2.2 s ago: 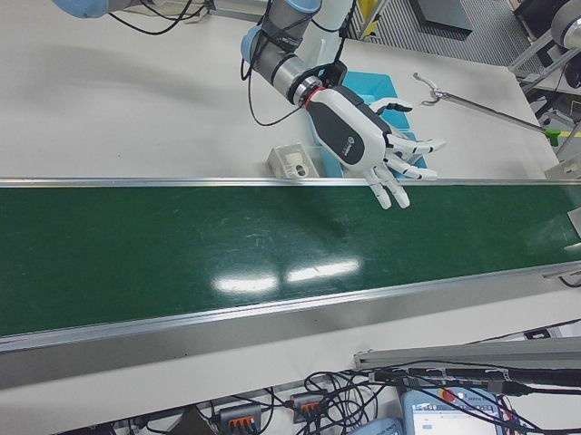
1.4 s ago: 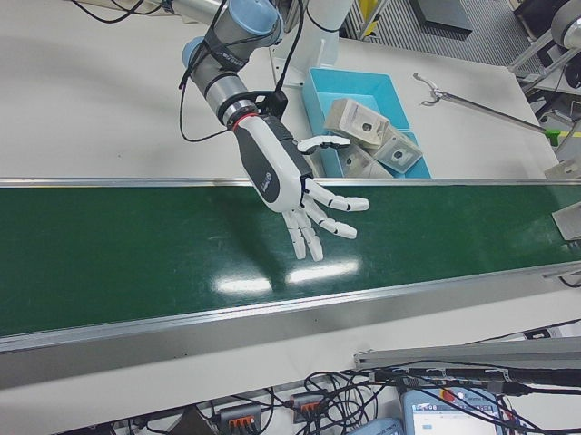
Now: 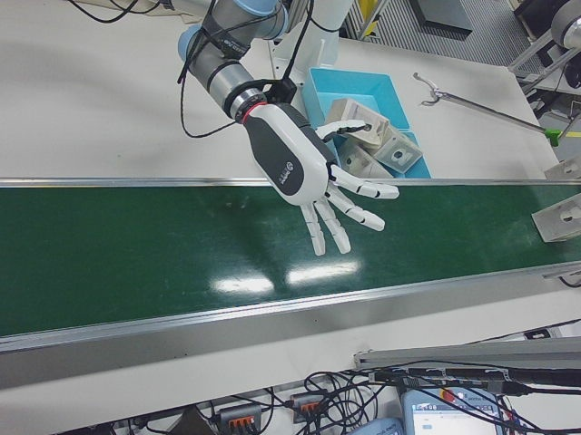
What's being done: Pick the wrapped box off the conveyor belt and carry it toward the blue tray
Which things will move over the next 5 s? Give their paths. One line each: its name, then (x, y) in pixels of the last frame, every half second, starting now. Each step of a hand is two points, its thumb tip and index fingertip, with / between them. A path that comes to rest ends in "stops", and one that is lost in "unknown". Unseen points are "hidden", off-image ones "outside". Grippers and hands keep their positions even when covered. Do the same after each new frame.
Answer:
wrapped white box: (559, 219) (554, 218) (549, 218) (542, 217) (536, 217) (528, 217) (520, 218) (508, 218) (496, 218) (485, 218) (472, 219)
five-fingered robot hand: (370, 126)/(399, 192) (356, 139)/(377, 209) (342, 152)/(356, 226) (341, 153)/(355, 224) (342, 154)/(357, 222) (343, 154)/(358, 220) (344, 155)/(358, 219) (347, 154)/(360, 226) (349, 153)/(363, 234) (351, 152)/(365, 240) (352, 154)/(366, 238)

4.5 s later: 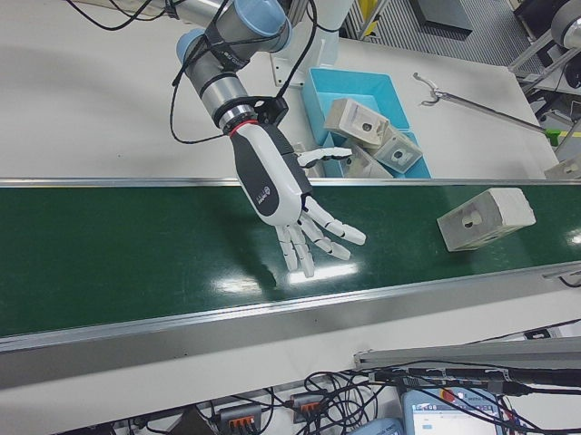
wrapped white box: (486, 218) (473, 219) (460, 220) (447, 221) (434, 221) (422, 221) (406, 221) (391, 222) (376, 222) (367, 218) (357, 214)
five-fingered robot hand: (351, 152)/(365, 240) (352, 154)/(366, 238) (352, 155)/(366, 235) (355, 157)/(370, 236) (363, 163)/(378, 241) (369, 169)/(385, 245) (369, 173)/(384, 246) (368, 177)/(382, 248) (367, 180)/(381, 249) (365, 181)/(378, 242) (363, 181)/(375, 235)

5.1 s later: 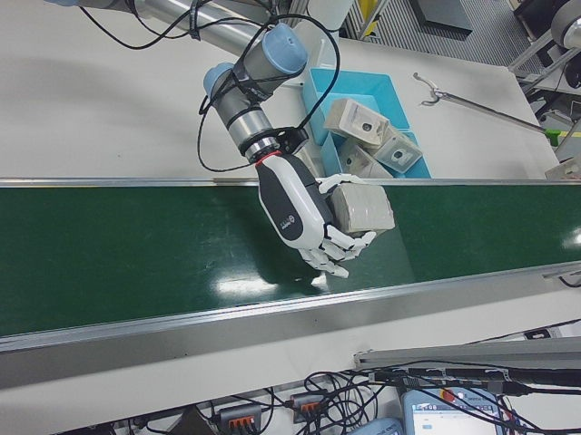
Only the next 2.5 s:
wrapped white box: (356, 214) (379, 177) (402, 140) (421, 110) (418, 111) (416, 112)
five-fingered robot hand: (362, 181)/(375, 234) (384, 146)/(399, 197) (406, 111)/(422, 160) (424, 82)/(442, 129) (422, 85)/(442, 127) (421, 87)/(442, 125)

